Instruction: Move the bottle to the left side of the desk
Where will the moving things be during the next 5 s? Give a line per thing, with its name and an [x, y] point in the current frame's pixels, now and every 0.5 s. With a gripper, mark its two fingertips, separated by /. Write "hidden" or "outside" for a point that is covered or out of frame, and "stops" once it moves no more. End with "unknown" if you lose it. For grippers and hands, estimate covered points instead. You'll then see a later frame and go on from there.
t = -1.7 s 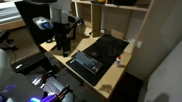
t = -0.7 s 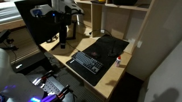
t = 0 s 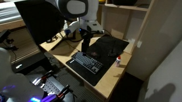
white bottle with red cap: [118, 62] [118, 62] [118, 62] [118, 62] [118, 62] [118, 62] [118, 62] [118, 62] [119, 61] [119, 54] [118, 48]
gripper: [86, 56]/[88, 48] [89, 55]/[92, 48] [103, 55]/[108, 48] [105, 55]/[111, 49] [114, 54]/[121, 49] [117, 55]/[125, 51] [115, 58]/[124, 55] [116, 59]/[124, 57] [118, 61]/[122, 59] [118, 58]/[122, 57] [117, 45]/[120, 43]

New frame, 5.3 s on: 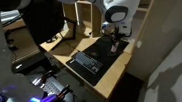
white bottle with red cap: [115, 47] [98, 36] [88, 35] [79, 33] [78, 33] [77, 39] [79, 38] [79, 37] [78, 38] [79, 41] [80, 45]
gripper: [114, 45]/[118, 43] [98, 35]/[100, 32] [93, 34]/[95, 31] [79, 32]/[79, 29] [78, 32]/[78, 29] [77, 38]/[77, 36] [80, 36]/[79, 34] [80, 36]/[79, 34] [79, 35]/[78, 33] [78, 41]/[77, 39] [80, 44]/[79, 42]

